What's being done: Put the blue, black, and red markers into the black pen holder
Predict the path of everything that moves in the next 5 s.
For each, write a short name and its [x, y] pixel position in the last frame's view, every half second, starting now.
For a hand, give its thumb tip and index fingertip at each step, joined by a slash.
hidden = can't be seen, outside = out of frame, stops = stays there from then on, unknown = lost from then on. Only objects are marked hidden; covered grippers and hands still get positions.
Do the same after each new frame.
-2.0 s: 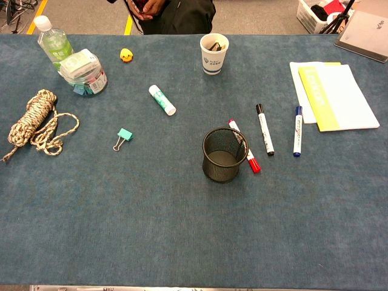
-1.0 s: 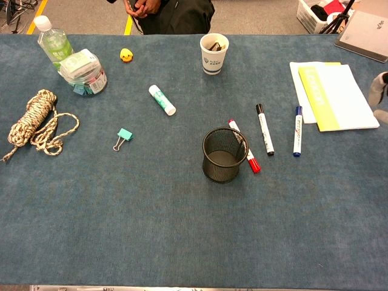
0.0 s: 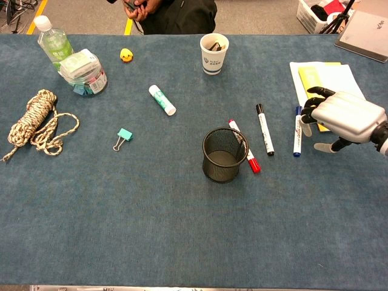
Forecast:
blue marker: [298, 132] [298, 132] [296, 132] [295, 133] [298, 133] [299, 127] [275, 104] [226, 89] [227, 132] [224, 151] [221, 157]
robot hand: [315, 146]/[308, 135] [303, 146]/[288, 133] [296, 148]/[285, 137] [294, 149]/[286, 141] [295, 148]/[290, 141] [292, 139]/[288, 133] [268, 111]/[264, 102] [230, 87]/[225, 75] [231, 129]/[224, 119] [233, 149]/[213, 119] [268, 123]/[256, 109]

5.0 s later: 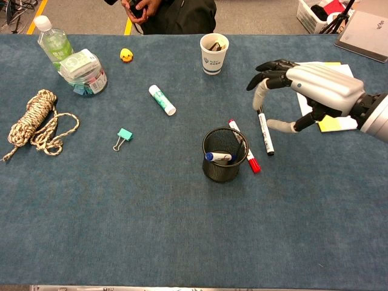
black marker: [265, 130] [265, 130] [265, 130] [265, 130] [270, 130] [280, 125] [282, 99] [238, 89] [213, 124] [217, 148] [217, 153]
robot hand: [268, 123]/[256, 109] [287, 152]/[274, 144] [281, 152]/[267, 143] [274, 149]/[263, 141] [271, 148]/[264, 141] [273, 139]/[269, 132] [274, 113]/[271, 104] [237, 92]/[236, 79] [212, 124]/[210, 113] [226, 142]/[210, 113] [250, 123]/[229, 72]

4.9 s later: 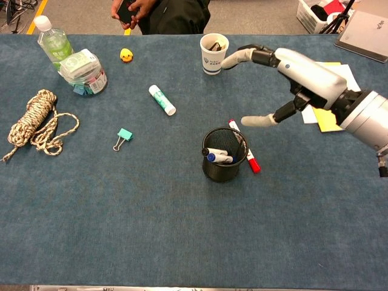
red marker: [244, 146] [244, 146] [244, 146] [245, 147] [249, 149] [253, 152] [252, 152] [251, 150] [256, 138] [258, 107] [241, 88]
robot hand: [242, 121]/[222, 65] [280, 131]/[256, 100] [261, 141]/[236, 120] [252, 136]/[233, 122] [253, 134]/[239, 124] [259, 136]/[248, 127] [256, 137]/[248, 129] [257, 136]/[251, 130] [263, 122]/[259, 117] [266, 86]/[259, 81] [249, 66]/[241, 61]

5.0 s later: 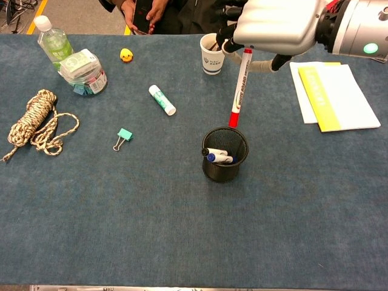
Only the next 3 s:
red marker: [241, 88] [227, 94] [218, 123] [217, 143] [216, 147] stops
robot hand: [249, 66]/[241, 61] [234, 72]/[226, 68] [221, 101]/[213, 100] [220, 109]/[173, 99] [255, 81]/[223, 67] [334, 65]/[318, 47] outside

